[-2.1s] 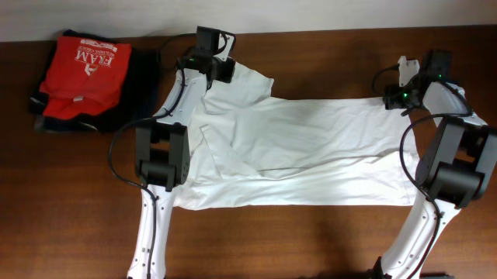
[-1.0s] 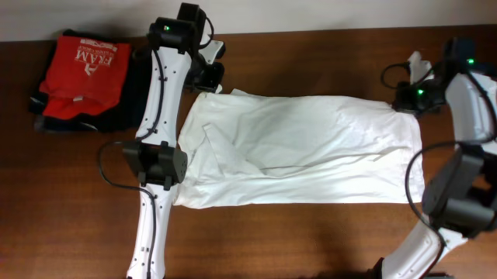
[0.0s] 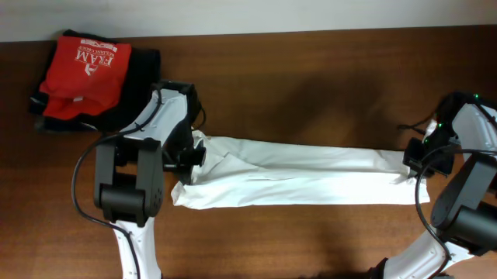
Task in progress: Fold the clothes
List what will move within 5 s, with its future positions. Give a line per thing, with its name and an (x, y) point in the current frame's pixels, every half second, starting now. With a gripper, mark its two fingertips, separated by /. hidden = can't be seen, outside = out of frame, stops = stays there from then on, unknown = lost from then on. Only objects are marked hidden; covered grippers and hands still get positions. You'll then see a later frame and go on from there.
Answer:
white printed T-shirt: (295, 174) (295, 177) (295, 178) (295, 178) (295, 178) (295, 178) (295, 178) (304, 177) (334, 173) (311, 176) (301, 177)
robot's left gripper: (189, 187)/(189, 187) (191, 138)/(191, 138) (218, 180)/(218, 180) (204, 135)/(211, 135) (199, 136)/(207, 136) (196, 135)/(204, 135) (194, 133)/(202, 133) (192, 132)/(200, 132) (137, 134)/(147, 131) stops
robot's right gripper: (410, 178)/(410, 178) (397, 148)/(398, 149) (373, 183)/(377, 185) (406, 159)/(428, 172) (417, 168)/(432, 176) (407, 171)/(424, 181) (414, 177)/(426, 184) (413, 178)/(413, 178) (430, 144)/(431, 144) (308, 164)/(309, 164) (310, 157)/(318, 158)

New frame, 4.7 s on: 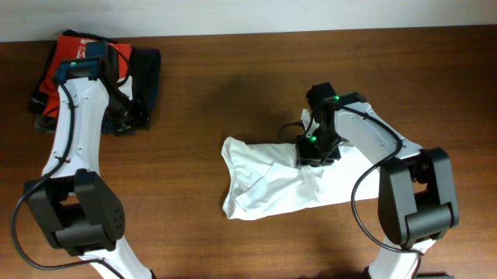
white printed T-shirt: (301, 177) (301, 177) (301, 177) (301, 177) (301, 177) (308, 175) (319, 171) (325, 169) stops
robot's left gripper: (137, 133)/(149, 129) (137, 133)/(149, 130) (137, 133)/(149, 129) (137, 132)/(149, 128) (137, 132)/(149, 128) (137, 132)/(149, 128) (137, 132)/(149, 128) (151, 124)/(151, 124) (295, 131)/(295, 131) (305, 144)/(305, 144) (308, 150)/(308, 150)
robot's right gripper: (296, 167)/(310, 167) (309, 196)/(310, 196) (383, 148)/(393, 152) (367, 162)/(380, 168) (367, 162)/(380, 166) (392, 136)/(392, 136) (315, 152)/(315, 152) (309, 153)/(310, 153) (360, 163)/(360, 163) (354, 184)/(355, 184) (340, 134)/(340, 134)

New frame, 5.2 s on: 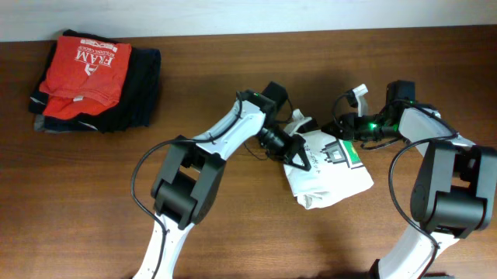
white printed T-shirt: (324, 166) (325, 167) (324, 166) (323, 166) (323, 166) (290, 146) (204, 95) (118, 43) (98, 54) (90, 58) (90, 58)
robot's left gripper: (312, 169)/(312, 169) (305, 201)/(305, 201) (279, 110)/(295, 125) (280, 130)/(291, 153) (287, 137)/(292, 149) (278, 114)/(278, 115) (182, 57)/(182, 58) (79, 28)/(80, 28) (25, 55)/(52, 56) (125, 49)/(125, 49) outside/(167, 3)
robot's right gripper: (324, 129)/(324, 129) (322, 136)/(322, 136) (378, 75)/(398, 86) (397, 90)/(427, 100) stops

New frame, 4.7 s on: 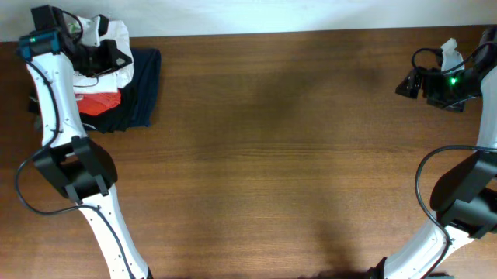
robot's left gripper: (132, 60)/(132, 60) (129, 8)/(175, 13) (128, 8)/(175, 13) (128, 8)/(174, 13) (128, 8)/(175, 13) (128, 8)/(175, 13) (128, 8)/(175, 13) (63, 133)/(133, 145) (147, 160)/(190, 172) (136, 179)/(177, 178) (133, 180)/(174, 176)
robot's right gripper: (397, 90)/(427, 100) (397, 91)/(427, 100) (342, 102)/(394, 65) (365, 186)/(423, 164) (336, 171)/(379, 155) (342, 173)/(382, 165) stops

